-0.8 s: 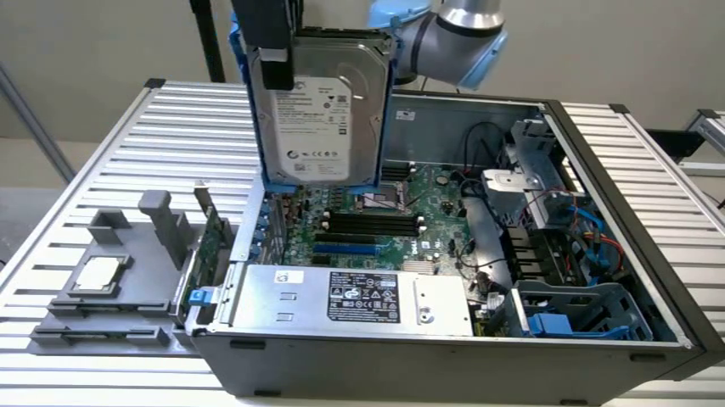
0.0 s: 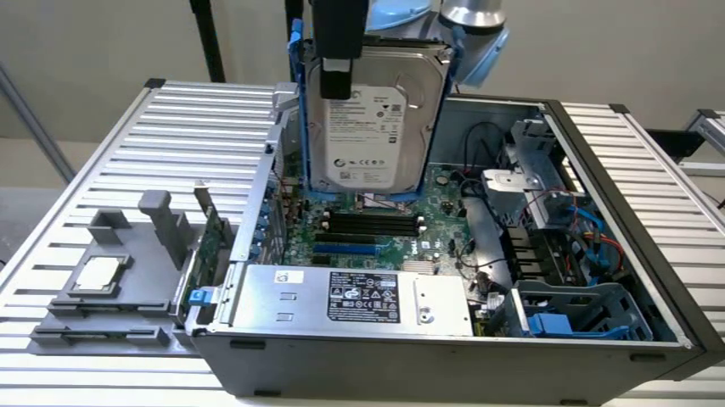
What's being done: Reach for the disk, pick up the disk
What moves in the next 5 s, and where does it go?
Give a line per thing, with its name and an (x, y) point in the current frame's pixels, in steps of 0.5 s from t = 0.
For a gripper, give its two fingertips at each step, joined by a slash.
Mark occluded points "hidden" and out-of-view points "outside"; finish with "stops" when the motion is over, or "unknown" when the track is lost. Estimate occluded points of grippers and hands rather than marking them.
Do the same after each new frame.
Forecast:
hard disk in blue caddy: (373, 120) (400, 126) (426, 134) (450, 144) (476, 152) (503, 159) (527, 167) (549, 175) (572, 183) (594, 190) (615, 197)
black robot gripper: (335, 97)/(336, 83) (362, 105)/(363, 90) (389, 113)/(389, 98) (417, 123)/(415, 107) (444, 131)/(442, 115) (472, 139)/(468, 122) (496, 147)/(492, 130) (520, 156)/(515, 139) (546, 168)/(540, 150) (574, 178)/(568, 160) (604, 186)/(597, 168)

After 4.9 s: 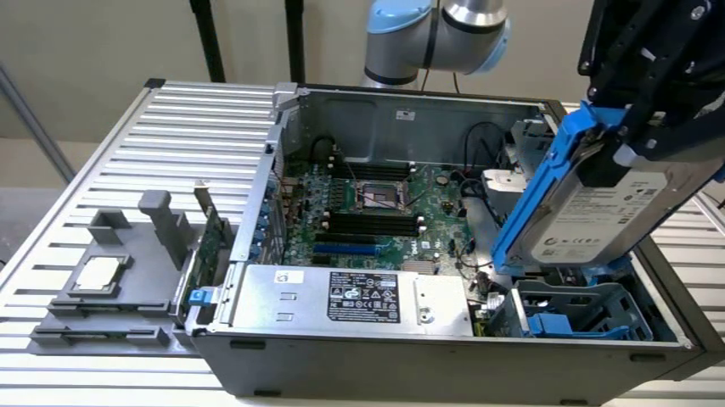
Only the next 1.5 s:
hard disk in blue caddy: (611, 196) (632, 200) (650, 204) (664, 206)
black robot gripper: (597, 185)/(590, 167) (633, 189)/(626, 171) (657, 193)/(650, 175) (673, 197)/(666, 179)

